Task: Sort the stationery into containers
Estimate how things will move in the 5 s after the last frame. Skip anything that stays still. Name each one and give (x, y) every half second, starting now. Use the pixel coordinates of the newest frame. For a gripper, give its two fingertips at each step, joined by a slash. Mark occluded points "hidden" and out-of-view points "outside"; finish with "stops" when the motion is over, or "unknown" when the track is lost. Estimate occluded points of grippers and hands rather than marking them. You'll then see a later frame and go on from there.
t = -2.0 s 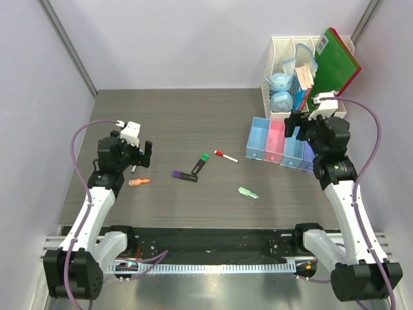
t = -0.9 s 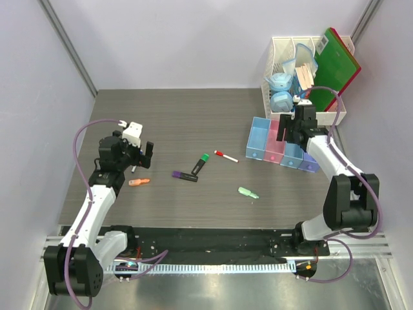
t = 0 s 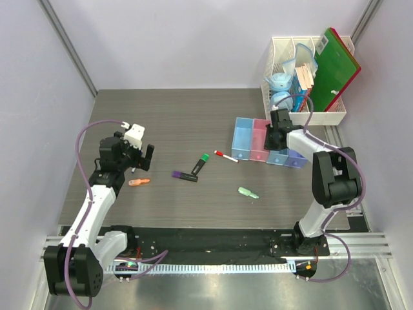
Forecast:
four-compartment blue, pink and purple organizer: (270, 143) (254, 135) (244, 131) (226, 124) (218, 122) (216, 128) (217, 131) stops
white marker with red cap: (226, 156) (216, 151) (210, 148) (209, 152) stops
robot's left gripper: (130, 146)/(151, 155) (130, 151)/(151, 160) (131, 152)/(152, 162) (132, 152)/(152, 162) (132, 152)/(152, 163) (132, 153)/(152, 163) (134, 154)/(153, 165) (136, 154)/(155, 165) (137, 154)/(156, 166) stops
robot's right gripper: (266, 148)/(268, 148) (248, 140)/(250, 140) (241, 136)/(243, 136) (226, 131)/(228, 131) (218, 128)/(219, 127) (216, 134)/(218, 134) (217, 138)/(218, 138) (207, 137)/(217, 138) (208, 134)/(221, 133) (205, 138)/(214, 130) (218, 168)/(222, 159)

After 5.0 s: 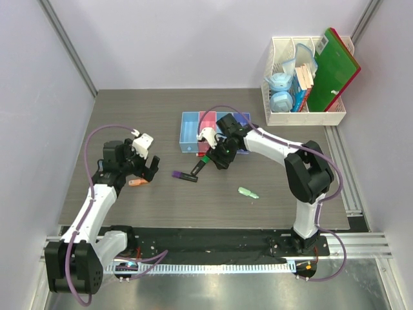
white marker with red cap: (208, 154) (208, 154) hidden hidden (208, 154) (208, 154) (210, 155) (219, 160) (219, 146) (218, 129) (213, 120)
robot's left gripper: (139, 156)/(158, 168) (140, 158)/(158, 170) (139, 159)/(157, 170) (136, 158)/(154, 169) (132, 160)/(152, 170) (129, 162)/(149, 172) (125, 164)/(145, 173) (124, 168)/(142, 175) (128, 161)/(141, 167) (135, 157)/(136, 157) (141, 158)/(142, 158)
robot's right gripper: (218, 168)/(222, 159) (216, 171)/(218, 161) (214, 169)/(215, 159) (212, 164)/(213, 153) (212, 156)/(213, 146) (212, 157)/(212, 151) (213, 156)/(213, 156) (223, 163)/(223, 162) (223, 148)/(223, 148) (223, 132)/(223, 132) (216, 123)/(216, 123)

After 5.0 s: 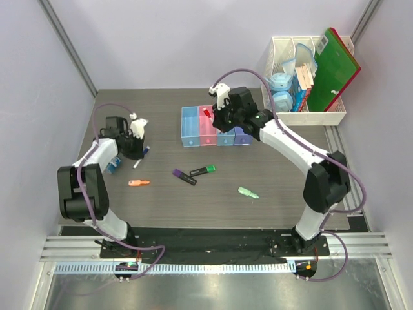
white marker with red cap: (213, 119) (202, 114) (208, 113) (202, 126) stops
white marker with blue cap: (141, 157) (175, 124) (186, 121) (192, 121) (201, 121) (202, 124) (203, 128) (207, 128) stops
robot's left gripper: (143, 156)/(143, 156) (174, 122)/(174, 122) (188, 119)/(188, 119) (193, 120)/(193, 120) (202, 119)/(203, 119) (207, 112)/(209, 112) (204, 119)/(208, 120) (165, 151)/(173, 161) (139, 174)/(149, 184) (136, 190)/(146, 196) (129, 181)/(138, 190)
robot's right gripper: (215, 124)/(215, 124) (204, 118)/(204, 118) (208, 118)/(210, 118) (208, 119)/(215, 118) (229, 121)/(236, 116) (234, 138)/(240, 132) (235, 141)/(241, 135) (243, 176)/(249, 165) (248, 196)/(253, 184) stops

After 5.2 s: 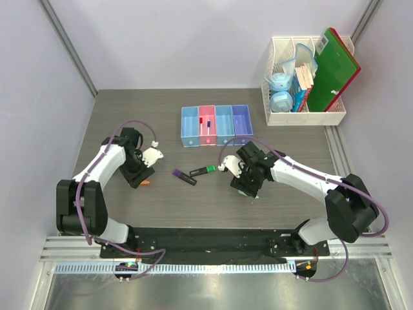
small orange highlighter: (139, 182) hidden hidden hidden hidden hidden (139, 179) (140, 177) (140, 176) (160, 144) (193, 114)
small pale green highlighter: (248, 192) hidden hidden hidden (241, 182) stops
robot's left gripper: (130, 177)/(137, 187) (132, 184)/(135, 192) (132, 182)/(135, 189) (138, 181)/(141, 189) (138, 181)/(141, 188) (136, 182)/(139, 189) (130, 178)/(133, 185) (132, 175)/(135, 185) (134, 177)/(134, 179) (158, 141)/(159, 144) (188, 120)/(191, 121)
robot's right gripper: (247, 194)/(252, 182) (248, 194)/(253, 181) (255, 199)/(259, 186) (257, 201)/(261, 188) (252, 185)/(257, 173) (247, 173)/(253, 161) (239, 174)/(246, 162) (238, 188)/(245, 175) (243, 174)/(254, 168) (238, 179)/(248, 175) (238, 185)/(247, 182)

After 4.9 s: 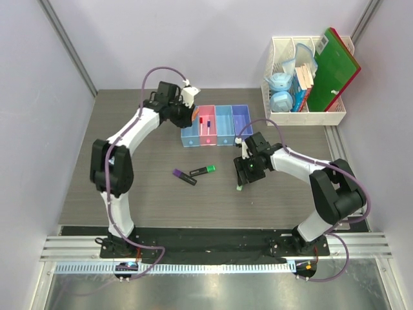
small orange highlighter: (193, 116) (192, 105) hidden (190, 128) stops
small pale green highlighter: (241, 182) (240, 182) (239, 181) (238, 180) (237, 177) (229, 160) (209, 129) (199, 123) (195, 126) (195, 129) (195, 130)
robot's left gripper: (188, 122)/(191, 124) (188, 111)/(191, 112) (186, 125)/(189, 126) (186, 127)/(192, 129) (189, 120)/(196, 123) (166, 131)/(173, 137) (131, 149)/(139, 154) (133, 158)/(140, 163) (142, 165)/(148, 170) (146, 167)/(152, 172) (154, 167)/(159, 171)
robot's right gripper: (239, 185)/(249, 182) (235, 185)/(245, 182) (235, 183)/(243, 179) (236, 179)/(240, 177) (236, 179)/(240, 177) (227, 159)/(231, 157) (204, 127)/(208, 124) (190, 117)/(194, 114) (189, 125)/(192, 122) (188, 127)/(195, 122) (208, 139)/(214, 134)

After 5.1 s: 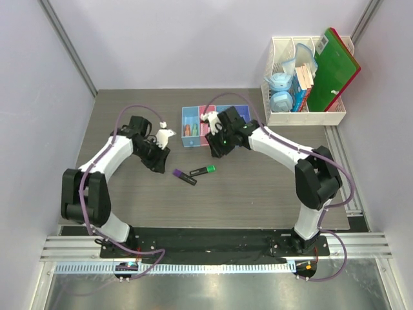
robot's left gripper: (161, 167)/(165, 172) (177, 175)/(180, 179) (174, 180)/(177, 184) (178, 175)/(180, 180) (187, 176)/(188, 179) (199, 178)/(200, 180) (197, 176)/(199, 177) (186, 187)/(187, 189) (181, 182)/(183, 185) (177, 168)/(183, 176) (172, 177)/(179, 187)
robot's right gripper: (212, 156)/(217, 152) (214, 180)/(218, 176) (218, 180)/(223, 173) (226, 173)/(231, 165) (237, 151)/(245, 145) (238, 154)/(246, 148) (239, 151)/(247, 145) (233, 158)/(240, 152) (223, 170)/(229, 165) (221, 173)/(226, 169) (221, 173)/(227, 169)

